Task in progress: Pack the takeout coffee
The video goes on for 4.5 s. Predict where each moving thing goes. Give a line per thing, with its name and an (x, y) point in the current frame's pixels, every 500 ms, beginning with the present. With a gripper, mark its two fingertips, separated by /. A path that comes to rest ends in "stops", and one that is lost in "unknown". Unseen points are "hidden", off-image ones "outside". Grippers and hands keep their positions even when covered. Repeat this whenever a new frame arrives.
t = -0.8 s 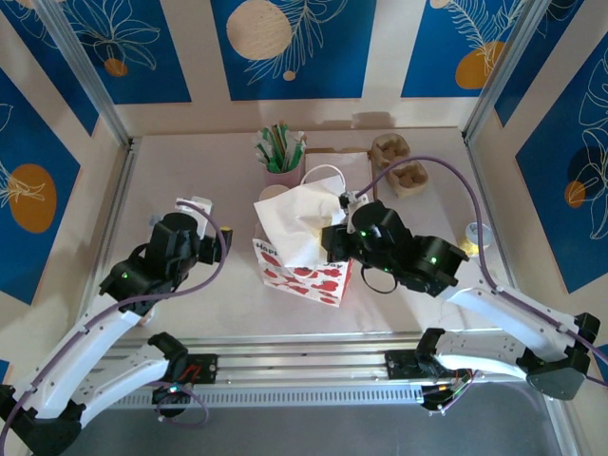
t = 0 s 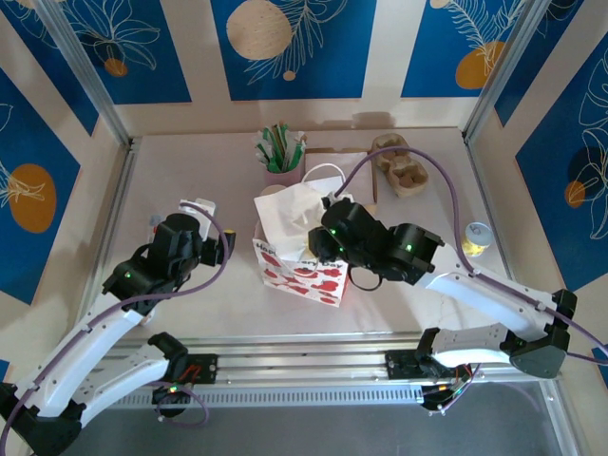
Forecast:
white paper napkin: (300, 219) (300, 219) (309, 232) stops
robot's left gripper: (194, 223)/(227, 231) (195, 223)/(228, 232) (195, 223)/(228, 232) (196, 223)/(228, 232) (196, 223)/(228, 232) (196, 223)/(228, 232) (184, 217)/(224, 225) (166, 219)/(206, 219) (160, 222)/(197, 217) (161, 227)/(195, 222)
robot's right gripper: (314, 236)/(322, 235) (302, 218)/(310, 216) (306, 227)/(313, 226) (303, 213)/(312, 212) (330, 199)/(341, 197) (313, 222)/(323, 218) (344, 206)/(372, 198) (404, 211)/(441, 217) (407, 222)/(438, 231) (390, 215)/(421, 218)

